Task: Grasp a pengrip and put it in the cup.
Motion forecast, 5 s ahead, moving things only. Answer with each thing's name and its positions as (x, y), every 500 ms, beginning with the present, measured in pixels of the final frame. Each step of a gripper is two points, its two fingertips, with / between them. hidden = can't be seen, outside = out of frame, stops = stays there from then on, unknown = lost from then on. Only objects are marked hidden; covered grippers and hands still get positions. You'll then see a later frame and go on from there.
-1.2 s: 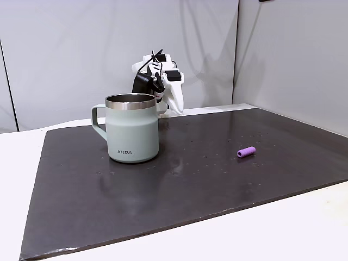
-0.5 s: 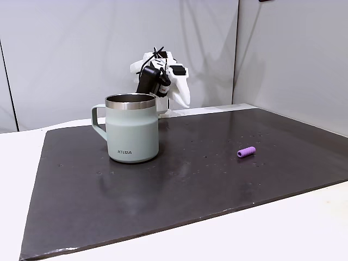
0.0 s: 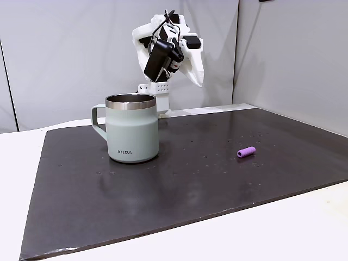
purple pen grip: (246, 152) (246, 152) (246, 152) (246, 152) (246, 152) (246, 152) (245, 152) (241, 150) (230, 122) (181, 85) (139, 71)
white robot gripper: (199, 86)/(202, 85) (216, 90)/(219, 89) (212, 118)/(214, 118) (224, 130)/(228, 129) (231, 143)/(240, 143) (238, 150)/(254, 151) (241, 151)/(253, 153) (239, 149)/(246, 150) (227, 121)/(233, 122) (180, 83)/(186, 84) (139, 69)/(143, 71)

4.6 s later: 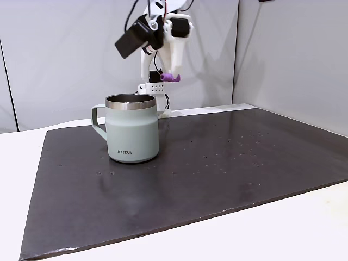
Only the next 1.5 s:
purple pen grip: (170, 78) (131, 69) (118, 67) hidden
white robot gripper: (169, 76)/(175, 77) (132, 67)/(135, 69) (120, 66)/(123, 69) (126, 72)/(135, 64)

